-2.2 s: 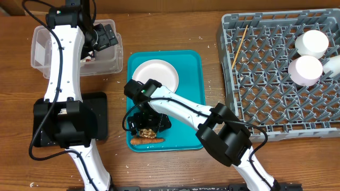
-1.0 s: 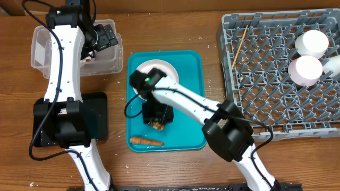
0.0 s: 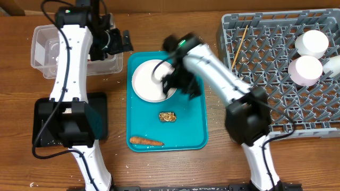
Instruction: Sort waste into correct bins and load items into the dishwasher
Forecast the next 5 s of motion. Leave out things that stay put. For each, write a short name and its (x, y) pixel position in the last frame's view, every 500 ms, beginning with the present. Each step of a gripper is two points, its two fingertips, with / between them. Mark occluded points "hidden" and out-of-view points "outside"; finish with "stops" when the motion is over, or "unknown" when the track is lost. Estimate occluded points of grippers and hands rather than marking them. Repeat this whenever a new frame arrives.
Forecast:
brown food scrap: (167, 117) (167, 117) (167, 117) (167, 117) (166, 118) (165, 119) (164, 120) (164, 120) (163, 115) (149, 98) (93, 93)
robot's left gripper: (109, 56)/(133, 49) (124, 68)/(149, 64) (159, 97)/(184, 103) (154, 109)/(177, 116) (154, 116)/(177, 123) (162, 115)/(175, 120) (158, 123)/(172, 128) (161, 120)/(172, 124) (160, 121)/(168, 123) (142, 98)/(151, 99) (88, 97)/(97, 92)
robot's right gripper: (167, 98)/(190, 99) (267, 29)/(291, 45) (314, 31)/(332, 54) stops

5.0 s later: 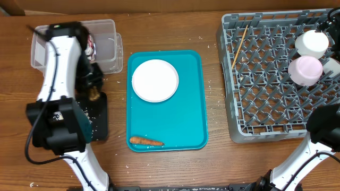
brown food scrap: (93, 93) (86, 109) (82, 109) stops
orange carrot: (146, 141) (146, 141) (146, 141) (146, 141) (146, 141) (147, 142) (151, 135) (155, 123) (151, 122) (132, 112) (100, 105)
pale pink plate: (155, 81) (155, 81) (155, 81) (155, 81) (155, 81) (155, 81) (157, 77) (159, 72) stops
teal tray: (167, 101) (167, 101) (167, 101) (167, 101) (167, 101) (167, 101) (167, 98) (168, 93) stops
robot's left gripper: (88, 97)/(97, 92) (76, 112)/(90, 103) (81, 108)/(97, 98) (135, 118)/(157, 118) (134, 141)/(155, 139) (137, 146)/(158, 142) (137, 139)/(158, 135) (142, 123)/(158, 121) (149, 119)/(153, 119) (132, 100)/(136, 99) (81, 102)/(84, 99)

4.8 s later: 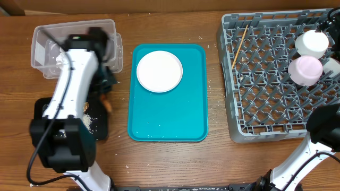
orange carrot: (104, 100) (94, 113) (83, 126) stops
pale pink plate: (159, 72) (159, 72) (159, 72) (159, 72) (159, 72) (159, 72) (159, 72) (159, 72) (159, 72) (162, 72) (205, 54)
robot's left gripper: (97, 97)/(101, 95) (76, 110)/(81, 106) (74, 118)/(86, 107) (68, 93)/(82, 81) (46, 68)/(67, 46) stops
robot's right gripper: (317, 31)/(334, 55) (317, 31)/(334, 55) (317, 31)/(334, 55) (317, 31)/(334, 55) (317, 31)/(334, 55) (308, 26)/(322, 50) (207, 32)/(232, 42) (180, 54)/(203, 60) (178, 71)/(194, 75) (183, 77)/(184, 77) (224, 51)/(224, 51)

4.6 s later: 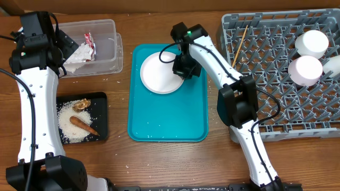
pale pink plate: (163, 73) (215, 49) (268, 25) (275, 26) (271, 33) (269, 38) stops
robot's right gripper: (185, 79)/(185, 79) (248, 39)/(248, 39) (310, 25)/(310, 25) (303, 29)/(303, 29) (298, 36)/(298, 36) (263, 45)/(293, 45) (254, 51)/(287, 59) (256, 93)/(289, 100) (279, 102)/(317, 115) (290, 107)/(329, 121) (289, 111)/(329, 125)

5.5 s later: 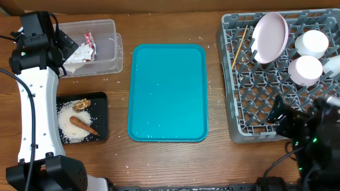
robot's left gripper: (44, 68)/(64, 46) (43, 68)/(64, 46) (44, 68)/(64, 46) (44, 68)/(64, 46) (44, 68)/(64, 46) (43, 68)/(64, 46) (44, 68)/(64, 46) (50, 87)/(73, 67) (80, 80)/(108, 74) (93, 98)/(121, 99) (93, 106)/(122, 107)
robot's right gripper: (276, 96)/(309, 106) (257, 100)/(283, 103) (255, 103)/(282, 105) (255, 102)/(282, 104) (250, 106)/(276, 107) stops

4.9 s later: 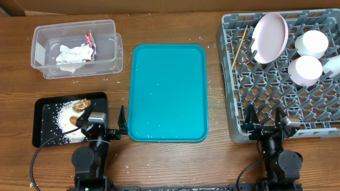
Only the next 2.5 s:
robot's left gripper: (93, 104)/(122, 106) (93, 113)/(121, 113) stops

